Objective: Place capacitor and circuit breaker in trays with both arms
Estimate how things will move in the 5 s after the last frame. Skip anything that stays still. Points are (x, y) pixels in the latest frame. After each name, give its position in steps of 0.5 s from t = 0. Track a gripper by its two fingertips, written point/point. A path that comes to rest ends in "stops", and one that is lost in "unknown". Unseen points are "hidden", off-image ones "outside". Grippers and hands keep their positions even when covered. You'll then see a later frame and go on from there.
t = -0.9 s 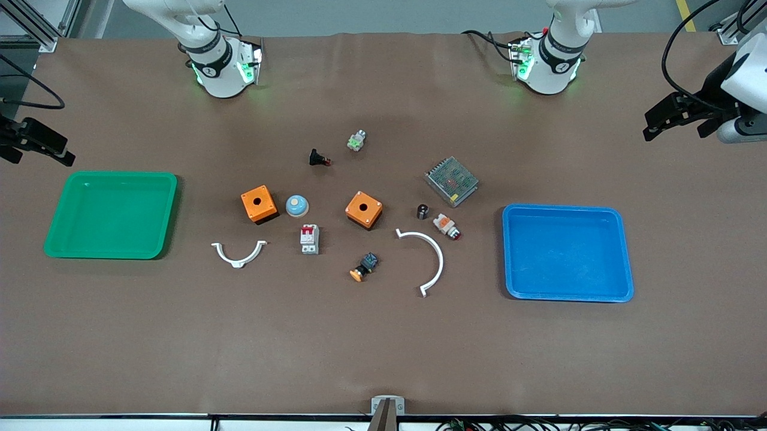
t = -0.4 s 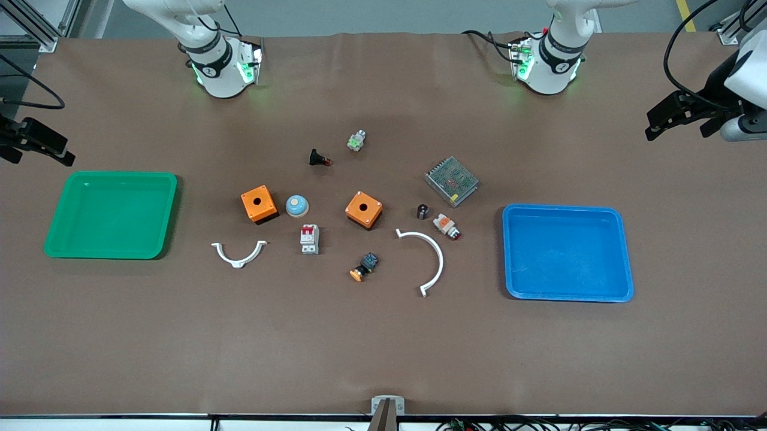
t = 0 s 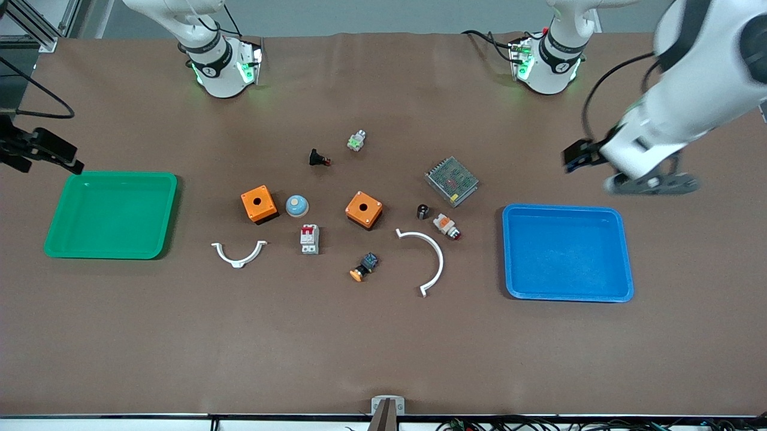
small black capacitor: (423, 212) (423, 212) hidden hidden hidden hidden hidden (575, 249) stops
white and red circuit breaker: (309, 238) (309, 238) (309, 238) (309, 238) (309, 238) (309, 238) (295, 233) (181, 223) (111, 220) (104, 221) (122, 221)
robot's left gripper: (573, 167)/(618, 167) (457, 211)/(492, 204) (413, 217)/(439, 207) (409, 214)/(427, 206) (421, 219)/(431, 215) (491, 242)/(502, 236) (575, 248)/(586, 244) (576, 249)/(587, 245) (580, 259)/(601, 251) (668, 238)/(712, 228) (691, 166)/(745, 158)
robot's right gripper: (31, 168)/(79, 170) (115, 199)/(159, 194) (206, 213)/(246, 205) (274, 234)/(310, 228) (292, 245)/(324, 240) (302, 240)/(317, 238) (287, 230)/(302, 228) (185, 214)/(202, 215) (77, 214)/(93, 214) (102, 219)/(116, 220) (113, 219)/(126, 219)

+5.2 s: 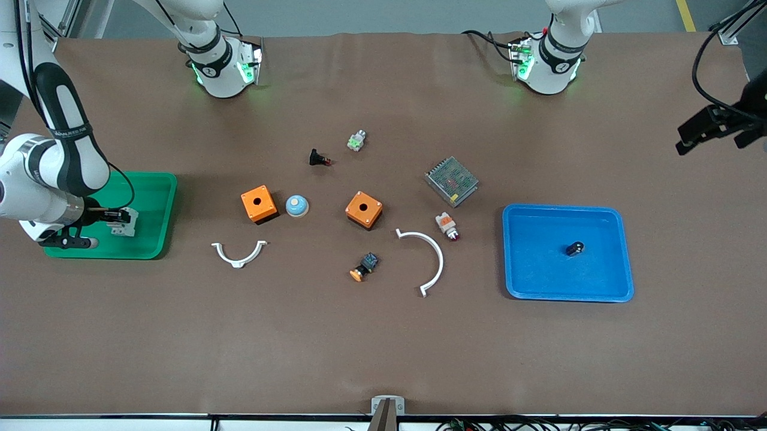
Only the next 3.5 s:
robot's left gripper: (680, 150)/(734, 143) (664, 126)/(716, 120) stops
robot's right gripper: (114, 218)/(127, 219) (94, 209)/(125, 210) (98, 181)/(136, 183) (97, 173)/(136, 175) (56, 171)/(100, 173) (23, 173)/(72, 175) (7, 190)/(59, 193) unknown

